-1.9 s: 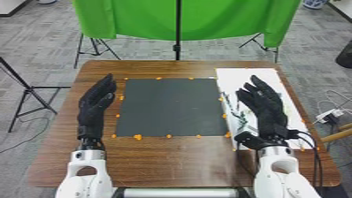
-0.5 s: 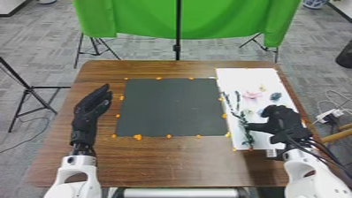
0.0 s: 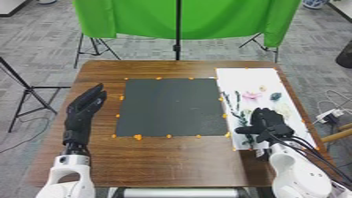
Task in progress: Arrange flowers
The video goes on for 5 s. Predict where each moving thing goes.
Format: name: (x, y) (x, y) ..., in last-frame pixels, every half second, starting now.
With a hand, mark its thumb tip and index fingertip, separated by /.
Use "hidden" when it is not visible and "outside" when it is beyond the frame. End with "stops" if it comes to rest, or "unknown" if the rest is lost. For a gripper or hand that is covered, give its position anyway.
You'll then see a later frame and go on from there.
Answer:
green leafy sprig: (246, 130) (246, 130) (248, 120) (250, 110) (195, 102) (159, 113) (151, 114) (149, 117) (145, 119) stops
left hand: (105, 96)/(102, 84) (105, 97)/(103, 84) (103, 95)/(100, 83) (101, 92)/(96, 81) (110, 105)/(108, 93) (87, 106)/(84, 95) (89, 107)/(86, 97) (92, 106)/(89, 96) (95, 104)/(92, 94) stops
right hand: (235, 130)/(252, 117) (241, 133)/(247, 121) (242, 117)/(248, 109) (243, 102)/(249, 98) (190, 97)/(197, 90) (158, 111)/(164, 103) (160, 114)/(154, 103) (145, 113)/(155, 104) (138, 121)/(148, 110) (136, 123)/(145, 112) (140, 115)/(144, 105)

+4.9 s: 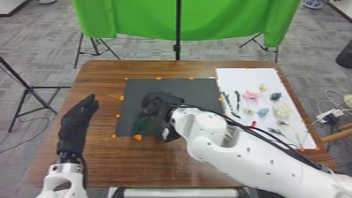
thin branched stem with buds: (289, 134) (289, 134) (289, 134) (289, 134) (289, 134) (289, 134) (289, 134) (291, 133) (270, 121) (215, 108) (173, 112)
left hand: (97, 105)/(94, 94) (98, 104)/(94, 94) (96, 104)/(93, 93) (94, 104)/(90, 93) (91, 104)/(87, 93) (91, 105)/(86, 94) (91, 105)/(87, 95) (92, 106)/(87, 96) (93, 106)/(88, 96) (96, 107)/(92, 96) (101, 107)/(96, 96)
right hand: (139, 115)/(143, 105) (146, 116)/(150, 105) (166, 108)/(172, 97) (195, 95)/(202, 83) (225, 81)/(232, 69) (259, 103)/(271, 92) (289, 130)/(303, 120) (292, 133)/(302, 125) (272, 121)/(279, 116) (218, 107)/(224, 103) (178, 110)/(183, 104)

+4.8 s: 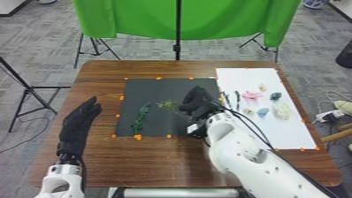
thin branched stem with buds: (175, 110) (170, 115) (165, 120) (161, 124) stops
dark green forked sprig: (232, 104) (232, 104) (232, 104) (232, 104) (232, 104) (232, 104) (232, 104) (233, 104) (235, 104) (225, 107) (206, 113)
left hand: (100, 107)/(96, 96) (102, 107)/(98, 96) (103, 107)/(99, 96) (105, 107)/(101, 96) (105, 107)/(101, 96) (105, 108)/(102, 97) (106, 108)/(102, 97) (106, 109)/(103, 98) stops
right hand: (179, 108)/(184, 103) (176, 113)/(183, 107) (173, 117)/(182, 110) (170, 122)/(180, 114) (187, 109)/(199, 102) (204, 97)/(218, 89) (220, 93)/(234, 86) (228, 101)/(239, 93) (230, 102)/(233, 95) (222, 103)/(225, 97) (206, 108)/(211, 102)

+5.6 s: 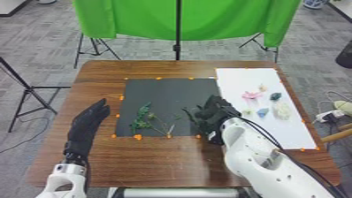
small cream flower: (249, 112) (249, 112) (249, 112) (249, 112) hidden (247, 111) (235, 94) (162, 88) (140, 95) (135, 104) (132, 110)
left hand: (109, 109)/(106, 98) (109, 110)/(106, 99) (109, 110)/(106, 99) (110, 111)/(107, 100) (110, 111)/(107, 99) (110, 110)/(107, 99) (87, 106)/(83, 96) (76, 108)/(71, 97) (78, 108)/(73, 97) (83, 107)/(77, 96) (86, 107)/(81, 96)
right hand: (195, 115)/(204, 107) (200, 111)/(212, 106) (191, 123)/(203, 114) (229, 90)/(237, 86) (240, 106)/(245, 99) (244, 113)/(247, 106) (231, 98)/(233, 91) (161, 91)/(161, 83) (140, 97)/(138, 89) (135, 107)/(132, 99) (135, 100)/(131, 89)

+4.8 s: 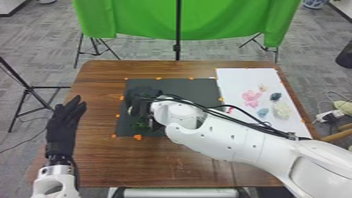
light blue flower: (263, 112) (263, 112) (263, 112) hidden hidden hidden (151, 86) (149, 91) (147, 95) (145, 99) (145, 99)
left hand: (85, 106)/(79, 95) (88, 107)/(83, 96) (90, 111)/(84, 101) (91, 111)/(86, 101) (93, 112)/(88, 101) (94, 112)/(88, 101) (90, 110)/(79, 96) (90, 109)/(80, 96) (91, 109)/(81, 95) stops
right hand: (133, 113)/(128, 105) (138, 82)/(136, 67) (250, 89)/(257, 78) (239, 88)/(245, 79) (229, 87)/(234, 80) (210, 87)/(213, 80) (152, 88)/(152, 81) (148, 89)/(147, 80) (145, 90)/(143, 79) (141, 91)/(138, 79) (218, 93)/(227, 84)

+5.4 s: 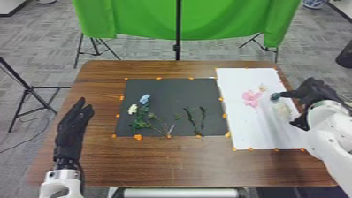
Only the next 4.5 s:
large white flower: (282, 111) (283, 111) (244, 94) (183, 99) (133, 109) (143, 118) (152, 123) (156, 125) stops
right hand: (279, 95)/(299, 89) (279, 112)/(287, 104) (239, 96)/(243, 89) (183, 101)/(181, 93) (139, 111)/(131, 103) (147, 116)/(137, 109) (154, 112)/(141, 104) (199, 71)/(194, 59) (247, 79)/(256, 70) (245, 100)/(252, 92)

